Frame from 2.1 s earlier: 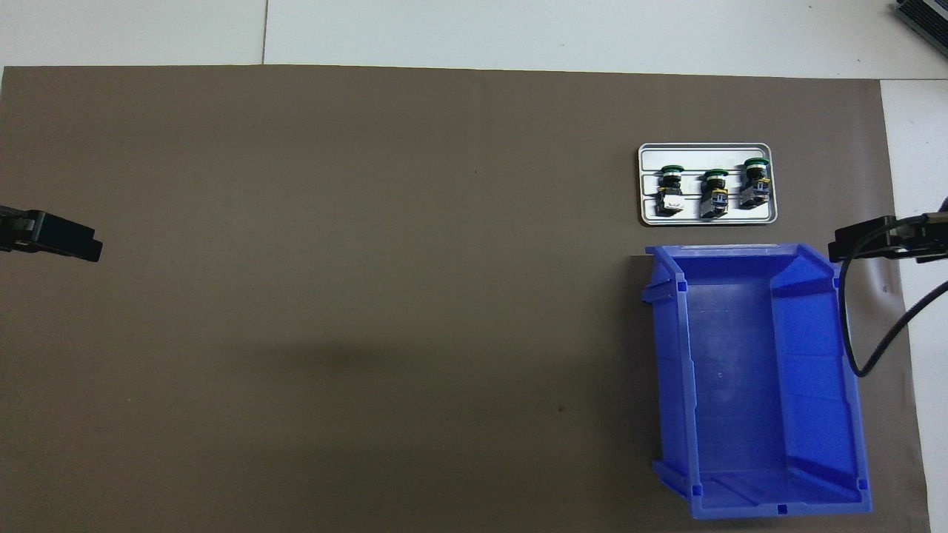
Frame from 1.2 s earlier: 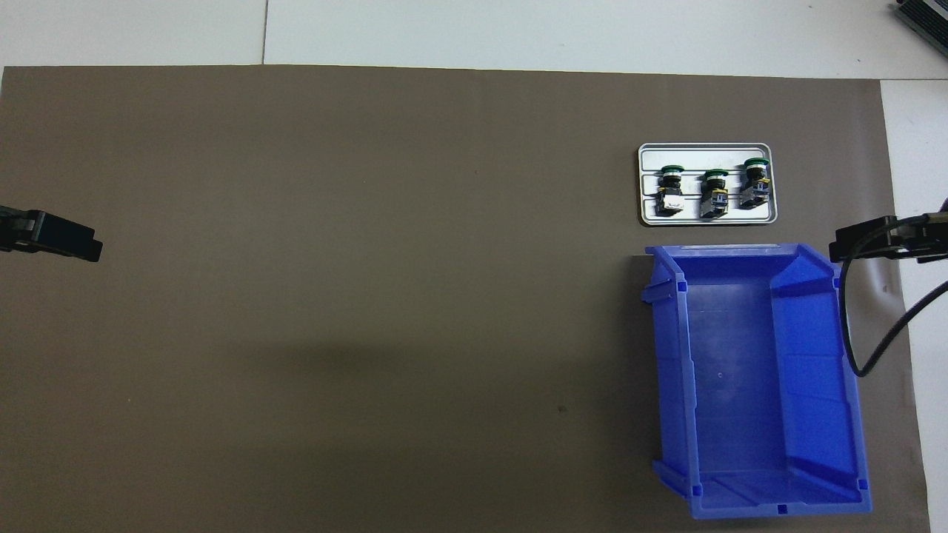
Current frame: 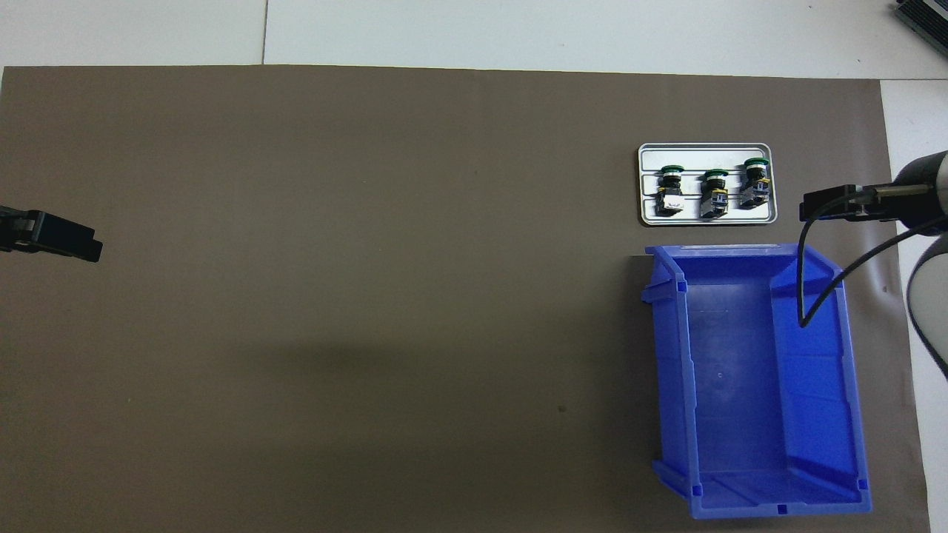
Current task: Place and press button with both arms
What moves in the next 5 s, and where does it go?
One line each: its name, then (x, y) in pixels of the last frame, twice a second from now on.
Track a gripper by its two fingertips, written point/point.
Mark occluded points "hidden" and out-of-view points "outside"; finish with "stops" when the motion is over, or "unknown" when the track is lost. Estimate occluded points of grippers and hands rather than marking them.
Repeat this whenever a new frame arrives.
green push button: (715, 194) (715, 194) (715, 194) (715, 194) (715, 194) (715, 194) (721, 181) (736, 150) hidden hidden (434, 294)
robot's right gripper: (867, 203)/(794, 203) (774, 168)/(716, 170) (756, 188)/(703, 185) (749, 197)/(700, 195) (740, 196)/(700, 195) (735, 197)/(700, 196) (725, 189)/(708, 188) (746, 145)/(726, 141) (638, 161)/(623, 146) (502, 235)/(497, 215) (428, 301)/(428, 283)

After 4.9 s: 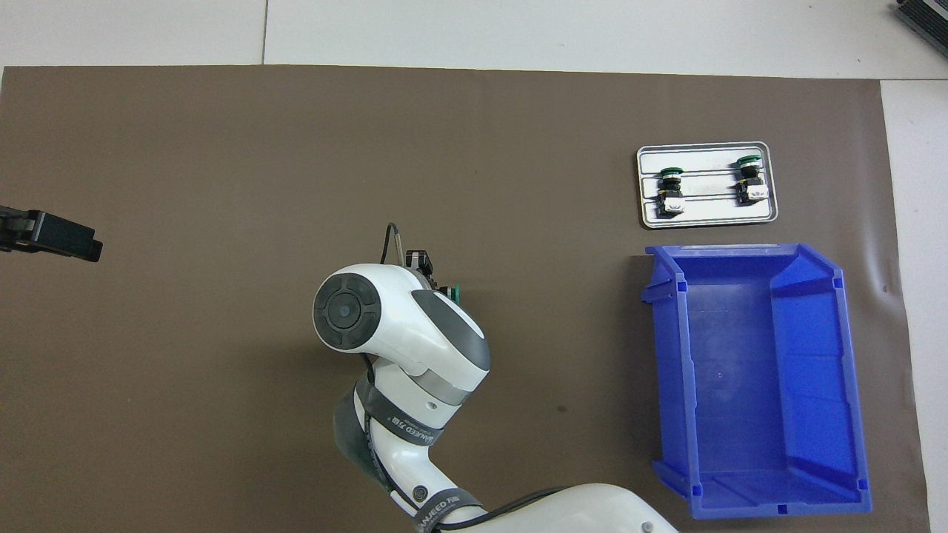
robot's left gripper: (90, 250)/(7, 242) (90, 250)/(7, 242) (90, 250)/(7, 242) (94, 250)/(12, 240) (211, 256)/(146, 219) (308, 294)/(274, 231) (402, 301)/(385, 242) (439, 306)/(427, 254) (447, 317)/(437, 272) (441, 292)/(436, 271) (412, 261)/(402, 241)
robot's right gripper: (432, 303)/(431, 284) (418, 282)/(418, 264) (417, 293)/(417, 271) (458, 264)/(443, 206) (574, 225)/(539, 170) (767, 203)/(704, 169) (926, 243)/(842, 227) (915, 262)/(833, 249) stops

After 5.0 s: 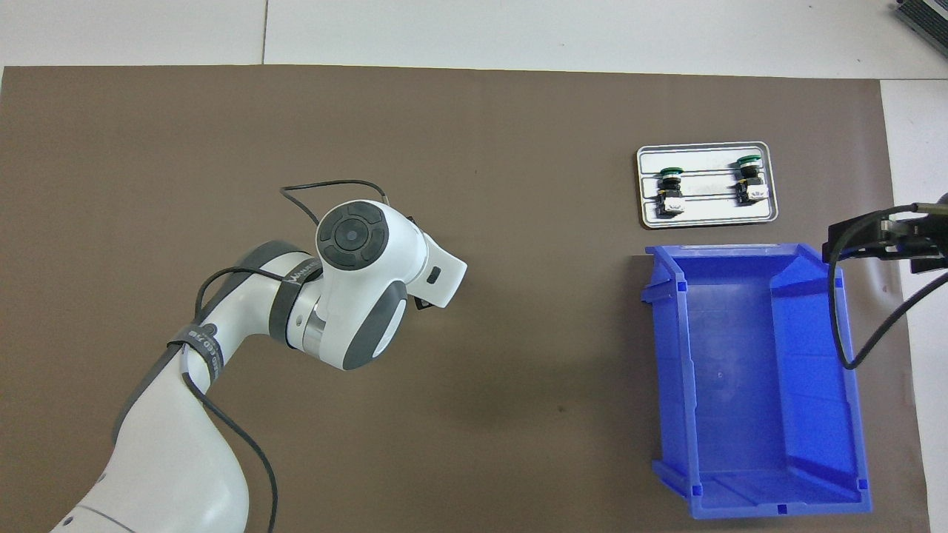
green push button: hidden (374, 257) (352, 264) (332, 285) (321, 310) stops
robot's left gripper: (413, 261)/(404, 241) (384, 268)/(374, 251) (360, 270)/(350, 252) (334, 293)/(326, 273) (327, 318)/(319, 298) (327, 325)/(315, 296) (314, 318)/(302, 288) (275, 300)/(268, 275) (214, 273)/(209, 257) (176, 266)/(176, 265) (213, 255)/(213, 255)

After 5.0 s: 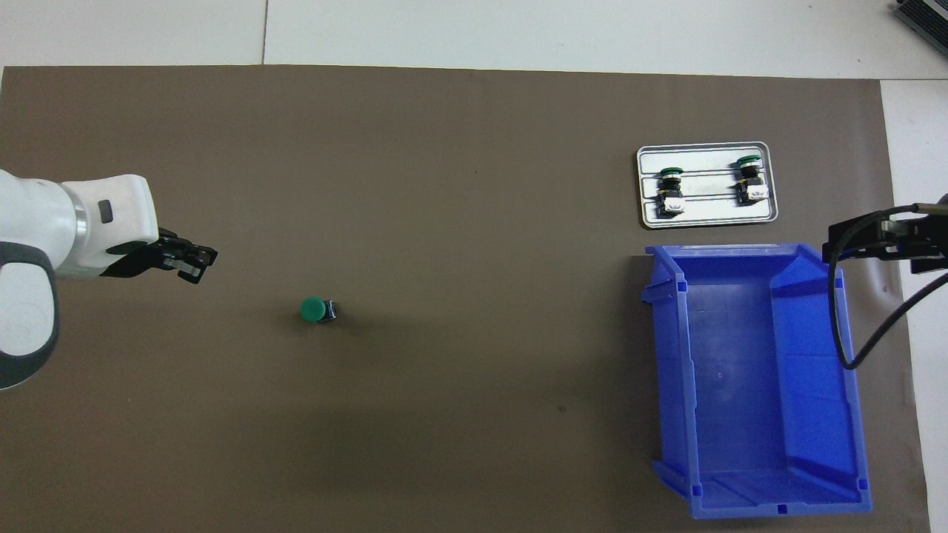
robot's left gripper: (211, 255)/(210, 255) (270, 281)/(270, 280) (311, 310)/(311, 310) (315, 305)/(314, 305) (244, 267)/(238, 267) (143, 244)/(77, 248) (65, 217)/outside (77, 225)/outside (85, 262)/(3, 265) (82, 264)/outside (66, 265)/outside

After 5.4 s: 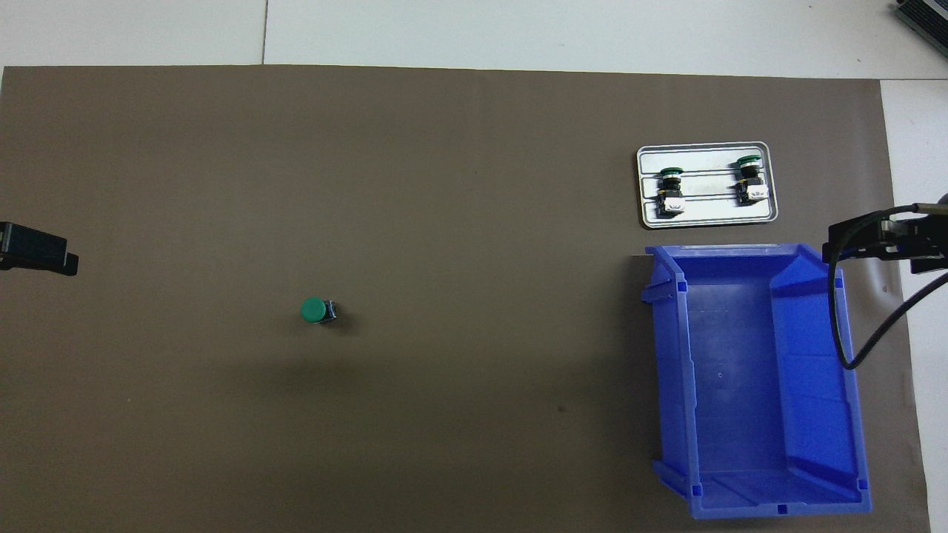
robot's right gripper: (912, 263)/(829, 254) (912, 263)/(829, 254) (912, 263)/(829, 254) (911, 263)/(828, 254) (733, 256)/(658, 253) (495, 287)/(428, 279) (361, 311)/(300, 298) (337, 307)/(279, 301) (342, 312)/(290, 307) (326, 308)/(301, 305) (332, 281)/(304, 276)

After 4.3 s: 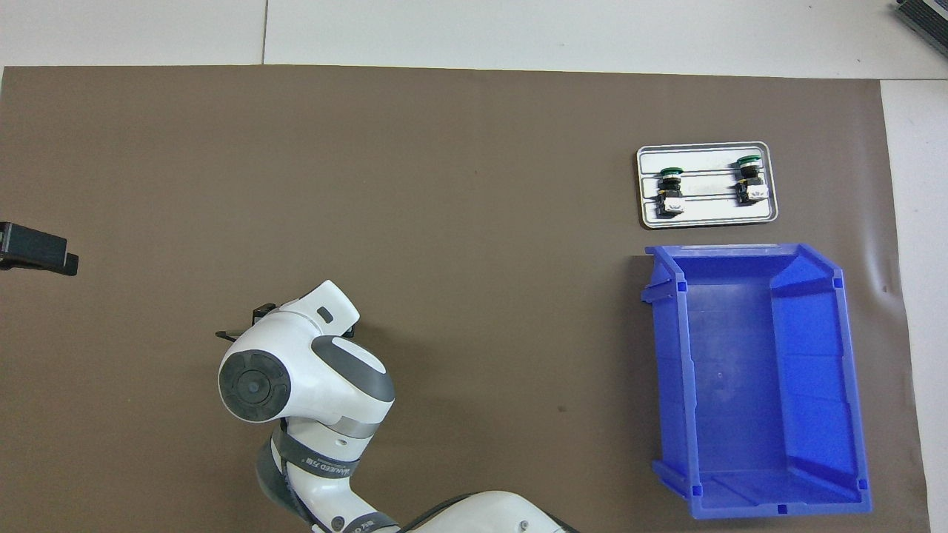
green push button: hidden hidden hidden (590, 224) (681, 240) (700, 263) (715, 286) (730, 309) stops
robot's right gripper: (336, 310)/(293, 307) (328, 301)/(302, 298) (393, 226)/(364, 220) (585, 212)/(554, 210) (732, 256)/(706, 258) (742, 308)/(719, 310) (740, 309)/(718, 312) (731, 318)/(709, 321) (733, 326)/(704, 330) (780, 301)/(725, 305) (860, 260)/(792, 257)

